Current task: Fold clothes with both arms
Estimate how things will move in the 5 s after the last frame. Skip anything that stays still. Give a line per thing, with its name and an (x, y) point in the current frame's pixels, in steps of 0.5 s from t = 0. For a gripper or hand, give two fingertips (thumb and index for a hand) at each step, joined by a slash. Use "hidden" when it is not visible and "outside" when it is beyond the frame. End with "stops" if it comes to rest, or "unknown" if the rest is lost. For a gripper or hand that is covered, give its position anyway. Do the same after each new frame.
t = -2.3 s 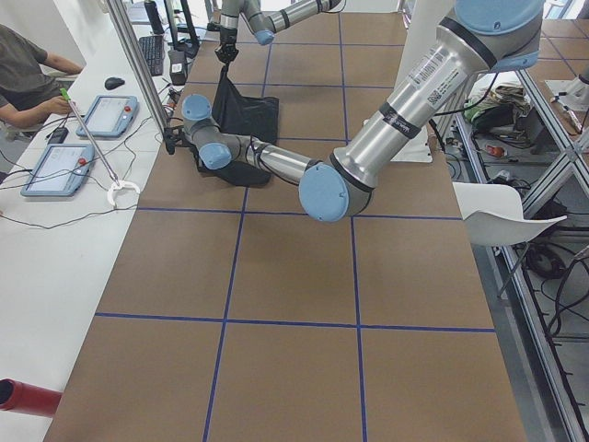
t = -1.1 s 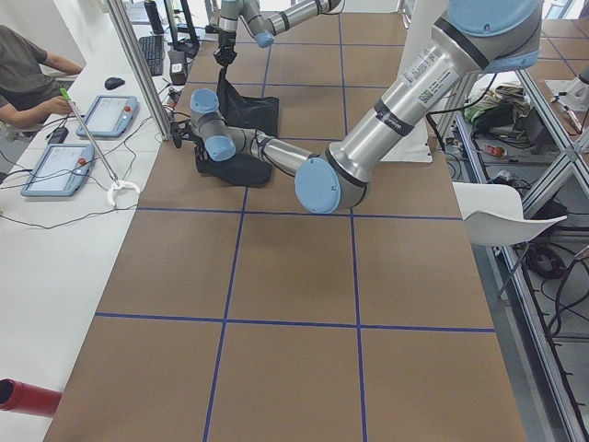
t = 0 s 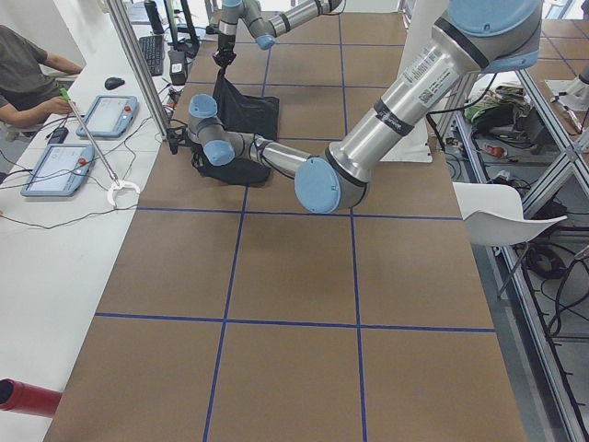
robot's left gripper: (197, 164)/(197, 164) (196, 163)/(196, 163) (194, 158)/(194, 157) (192, 157)/(192, 156) (191, 160)/(191, 160) (186, 160)/(186, 159) (189, 162)/(189, 161) (194, 177)/(194, 177) (195, 176)/(195, 176) (195, 170)/(195, 170) (195, 167)/(195, 166)

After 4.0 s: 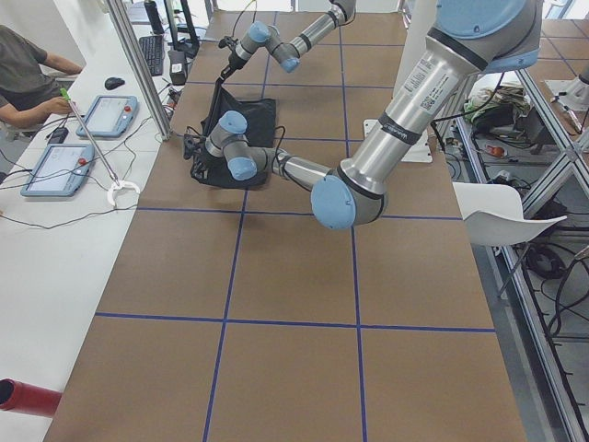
robot's left gripper: (195, 176)/(195, 176) (195, 170)/(195, 170) (195, 167)/(195, 166) (196, 172)/(195, 162) (202, 168)/(200, 148) (209, 163)/(207, 143) stops
robot's right gripper: (222, 82)/(222, 82) (220, 83)/(220, 83) (220, 84)/(221, 83) (216, 81)/(224, 77) (223, 80)/(232, 76) (249, 93)/(257, 85) (269, 103)/(275, 94) (277, 109)/(282, 102) (280, 106)/(281, 105) (281, 103)/(282, 103) (274, 100)/(278, 95)

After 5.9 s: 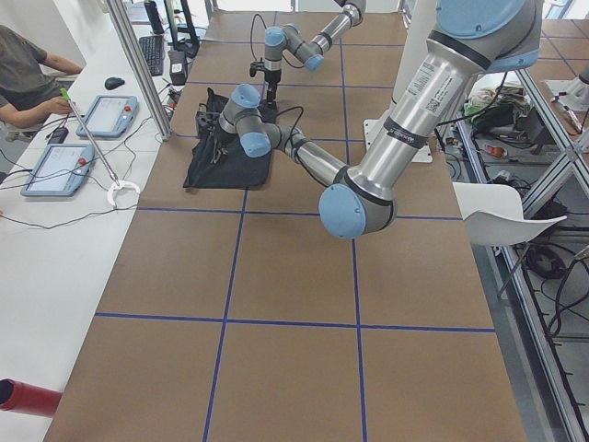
black garment: (233, 143) (233, 143) (243, 141) (271, 136) (293, 133) (306, 135) (319, 136) stops
robot's left gripper: (214, 163)/(211, 142) (214, 163)/(211, 142) (214, 162)/(211, 141) (214, 161)/(212, 140) (216, 161)/(214, 140) (218, 161)/(216, 140) (247, 163)/(246, 142) (282, 166)/(281, 146) (286, 173)/(285, 154) (285, 176)/(283, 159) (284, 179)/(282, 162)
robot's right gripper: (272, 107)/(274, 99) (271, 108)/(272, 105) (279, 103)/(279, 102) (318, 99)/(318, 99) (367, 110)/(367, 110) (365, 113)/(366, 110) (329, 103)/(333, 98) (303, 91)/(308, 88) (296, 88)/(300, 85) stops

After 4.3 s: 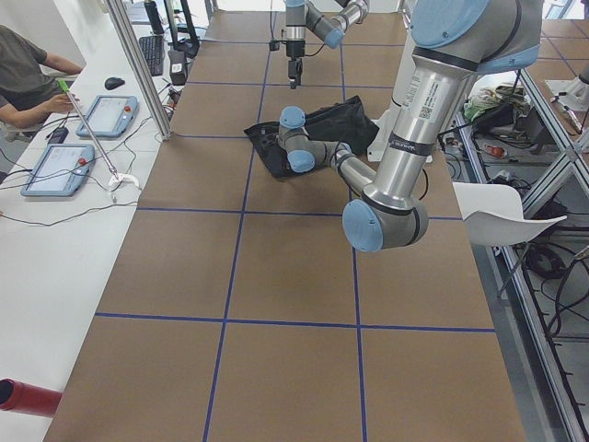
black garment: (318, 136) (318, 136) (317, 137) (307, 140) (298, 144) (289, 147) (279, 151) (270, 155) stops
human hand on the left: (71, 95)/(76, 101) (69, 97)/(74, 104) (67, 99)/(72, 106) (65, 100)/(70, 107) (62, 100)/(67, 108) stops
robot's left gripper: (285, 174)/(284, 157) (284, 177)/(282, 160) (284, 179)/(282, 164) (282, 170)/(282, 169) (262, 163)/(262, 162) (230, 157)/(229, 156) (216, 162)/(216, 161) (212, 160)/(210, 151) (211, 153)/(207, 133) (210, 148)/(207, 127) (210, 147)/(207, 126)
robot's right gripper: (294, 88)/(299, 85) (294, 88)/(299, 85) (294, 87)/(298, 84) (293, 87)/(298, 84) (291, 83)/(295, 81) (285, 79)/(290, 77) (283, 80)/(288, 77) (287, 93)/(290, 88) (294, 104)/(294, 99) (293, 112)/(292, 110) (291, 120)/(291, 118)

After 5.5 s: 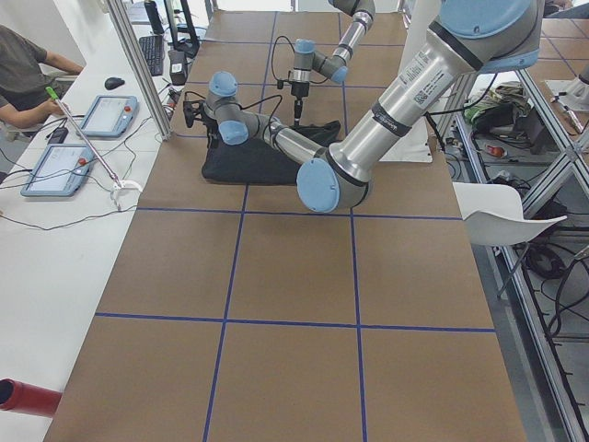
robot's left gripper: (210, 146)/(207, 125) (211, 144)/(207, 124) (211, 144)/(207, 124) (211, 145)/(208, 124) (211, 145)/(208, 125) (211, 145)/(208, 124) (212, 145)/(208, 125) (212, 145)/(208, 125) (214, 145)/(210, 124) (220, 144)/(216, 123) (224, 126)/(222, 104)
robot's right gripper: (297, 126)/(297, 124) (299, 127)/(299, 125) (298, 127)/(299, 126) (299, 127)/(299, 126) (298, 124)/(298, 124) (300, 121)/(300, 121) (301, 119)/(301, 119) (296, 116)/(296, 114) (286, 110)/(288, 107) (277, 107)/(279, 104) (275, 108)/(277, 104)

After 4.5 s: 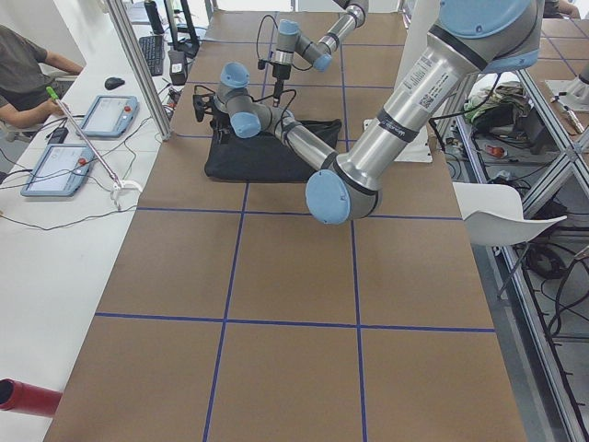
robot's left gripper: (220, 142)/(216, 121) (225, 124)/(224, 101) (234, 112)/(235, 88) (234, 103)/(235, 79) (233, 100)/(235, 76) (231, 100)/(233, 75) (229, 99)/(231, 74) stops
robot's right gripper: (276, 107)/(278, 104) (275, 108)/(277, 105) (266, 115)/(268, 111) (252, 119)/(255, 114) (241, 117)/(244, 114) (236, 120)/(239, 118) (237, 121)/(237, 120) (233, 119)/(234, 118) (225, 120)/(226, 118) stops

